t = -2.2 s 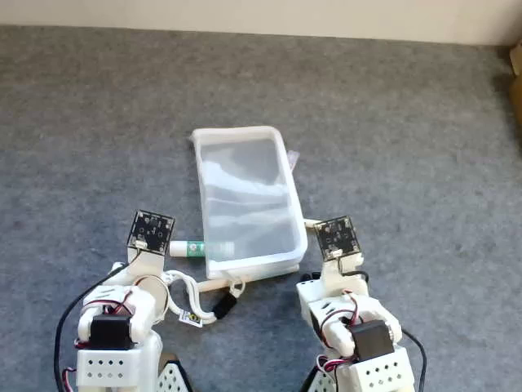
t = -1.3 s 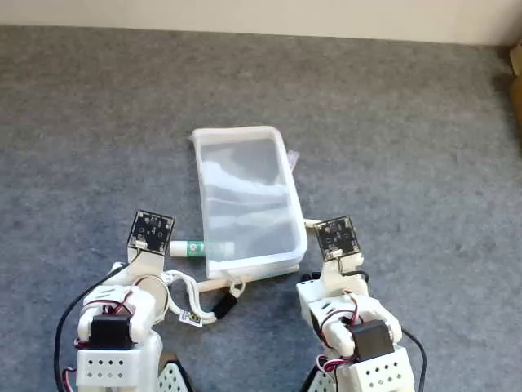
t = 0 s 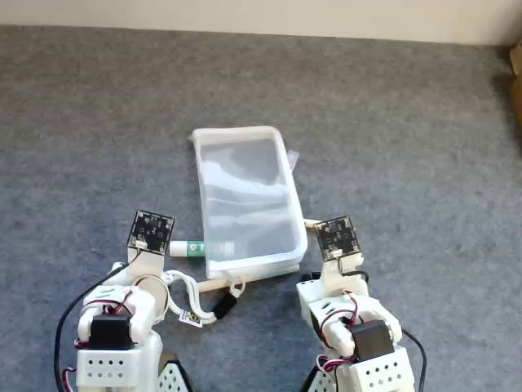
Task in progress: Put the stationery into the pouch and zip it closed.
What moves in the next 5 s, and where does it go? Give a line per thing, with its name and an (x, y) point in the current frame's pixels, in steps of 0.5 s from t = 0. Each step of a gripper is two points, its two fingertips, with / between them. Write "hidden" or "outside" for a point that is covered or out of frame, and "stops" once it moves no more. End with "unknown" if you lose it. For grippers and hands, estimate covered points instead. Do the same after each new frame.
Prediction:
left gripper: (145, 276)/(157, 278) (142, 267)/(154, 269) (134, 258)/(145, 259) (107, 252)/(118, 251) (107, 252)/(118, 251) (107, 252)/(118, 251) (107, 252)/(118, 251) (107, 252)/(118, 251) (107, 252)/(118, 251) (107, 252)/(118, 251) (104, 248)/(117, 247)
right gripper: (305, 276)/(316, 274) (310, 275)/(322, 273) (312, 268)/(324, 266) (296, 248)/(309, 242) (262, 274)/(286, 258) (229, 300)/(262, 273) (214, 312)/(248, 283) (212, 310)/(240, 287) (212, 305)/(232, 290) (217, 301)/(228, 292) (226, 285)/(236, 276)

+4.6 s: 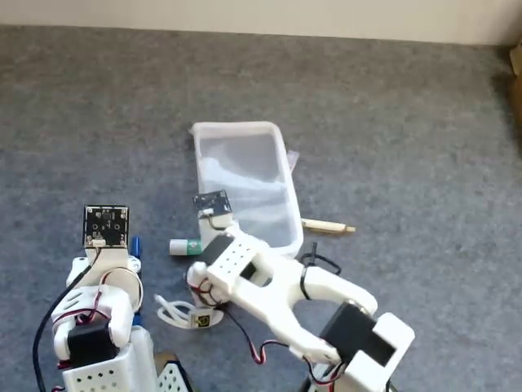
translucent zipper pouch: (245, 195) (245, 194) (249, 183) (249, 182) stops
left gripper: (107, 252)/(118, 251) (104, 247)/(117, 247) (124, 230)/(180, 235) (143, 231)/(197, 239) (161, 232)/(214, 243) (167, 229)/(207, 239) (169, 226)/(196, 232) (169, 223)/(184, 226) (160, 223)/(186, 228) (155, 222)/(198, 227) (162, 217)/(194, 221)
right gripper: (219, 300)/(229, 291) (228, 282)/(238, 273) (232, 258)/(242, 249) (231, 257)/(241, 248) (229, 255)/(240, 247) (236, 253)/(247, 245) (245, 250)/(256, 244) (257, 245)/(268, 240) (269, 238)/(280, 234) (264, 241)/(275, 237) (261, 246)/(272, 242)

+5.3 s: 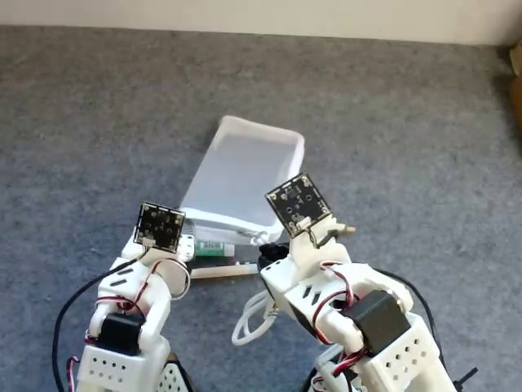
translucent zipper pouch: (243, 180) (225, 185) (210, 189) (206, 192) (206, 187) (206, 186) (206, 185) (205, 184) (202, 182) stops
left gripper: (170, 214)/(186, 217) (154, 209)/(169, 212) (141, 204)/(153, 207) (134, 199)/(147, 201) (133, 180)/(145, 181) (132, 179)/(145, 181) (132, 179)/(144, 181) (131, 178)/(143, 180) (127, 175)/(139, 177) stops
right gripper: (263, 248)/(274, 244) (276, 243)/(304, 232) (289, 238)/(330, 223) (299, 234)/(341, 222) (303, 234)/(345, 222) (295, 212)/(337, 202) (288, 190)/(329, 182) (281, 173)/(320, 166) (274, 171)/(312, 165) (272, 169)/(302, 164) (275, 166)/(297, 164)

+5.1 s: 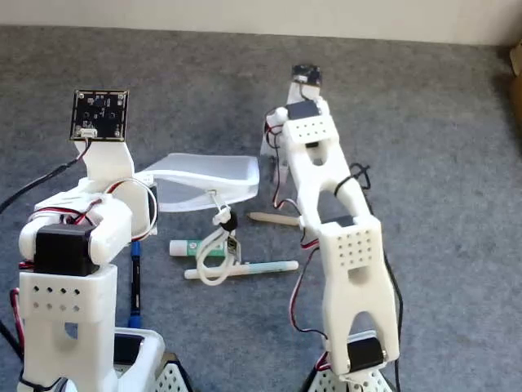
translucent zipper pouch: (201, 181) (201, 181) (201, 181) (201, 180) (199, 177) (194, 164) stops
small white eraser: (284, 168) (285, 168) (287, 173) (290, 169) (294, 164) (302, 160) (304, 169) (301, 175) (297, 175) (286, 172) (265, 165)
left gripper: (126, 175)/(139, 176) (126, 175)/(139, 176) (126, 175)/(139, 176) (126, 173)/(139, 175) (123, 169)/(135, 170) (121, 156)/(133, 157) (127, 149)/(139, 149) (128, 148)/(141, 149) (128, 149)/(140, 150) stops
right gripper: (276, 166)/(296, 164) (278, 165)/(295, 165) (280, 167)/(297, 168) (283, 163)/(299, 164) (286, 157)/(303, 158) (294, 153)/(312, 154) (297, 159)/(317, 158) (293, 167)/(314, 165) (287, 172)/(310, 170) (274, 174)/(298, 169) (250, 168)/(277, 162)

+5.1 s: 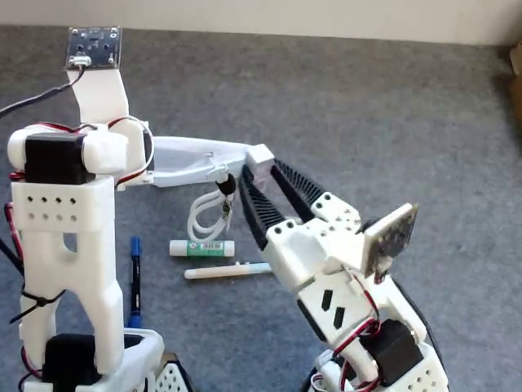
translucent zipper pouch: (195, 161) (194, 160) (194, 160) (193, 159) (193, 160) (193, 161) (194, 162) (197, 166) (200, 170) stops
small white eraser: (260, 164) (234, 162) (208, 160) (182, 158) (176, 150) (171, 143) (168, 140) (175, 154) (182, 167) (188, 176) (186, 176)
left gripper: (126, 153)/(139, 154) (126, 153)/(138, 154) (125, 153)/(137, 154) (124, 154)/(136, 154) (124, 155)/(136, 156) (124, 156)/(136, 157) (125, 158)/(137, 159) (128, 160)/(140, 161) (132, 161)/(144, 162) stops
right gripper: (245, 167)/(272, 161) (220, 164)/(246, 157) (195, 161)/(220, 153) (170, 158)/(194, 149) (164, 152)/(189, 142) (159, 145)/(183, 135) (156, 142)/(180, 131) (163, 154)/(185, 138) (170, 165)/(191, 145) (178, 178)/(202, 151) (184, 194)/(211, 162)

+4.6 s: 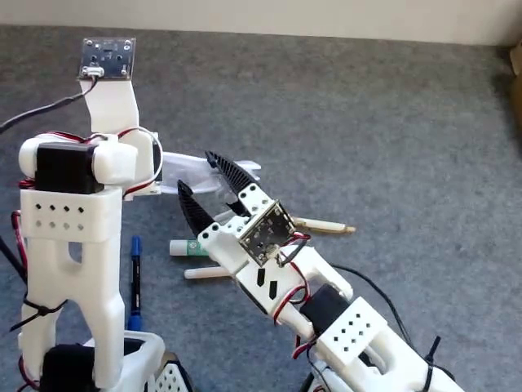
translucent zipper pouch: (203, 173) (201, 172) (192, 169) (186, 170) (175, 166) (167, 162) (165, 159) (162, 156) (162, 154) (165, 156) (180, 163)
small white eraser: (188, 176) (186, 176) (172, 172) (164, 173) hidden hidden hidden hidden hidden hidden hidden
beige pen: (303, 223) (303, 223) (303, 223) (303, 223) (303, 223) (303, 226) (303, 232) (303, 238) (305, 240) (307, 241) hidden
left gripper: (135, 163)/(148, 163) (133, 163)/(145, 164) (124, 162)/(136, 162) (117, 166)/(130, 166) (102, 170)/(114, 168) (91, 170)/(103, 167) (89, 169)/(101, 166) (87, 168)/(99, 165) (86, 168)/(98, 165) (90, 168)/(102, 165) (109, 169)/(121, 168)
right gripper: (179, 180)/(206, 152) (185, 198)/(212, 164) (262, 215)/(290, 189) (290, 233)/(320, 208) (288, 245)/(316, 217) (289, 248)/(313, 221) (290, 247)/(309, 225) (291, 246)/(306, 229) (294, 245)/(305, 232) (295, 238)/(303, 228) (288, 214)/(295, 203)

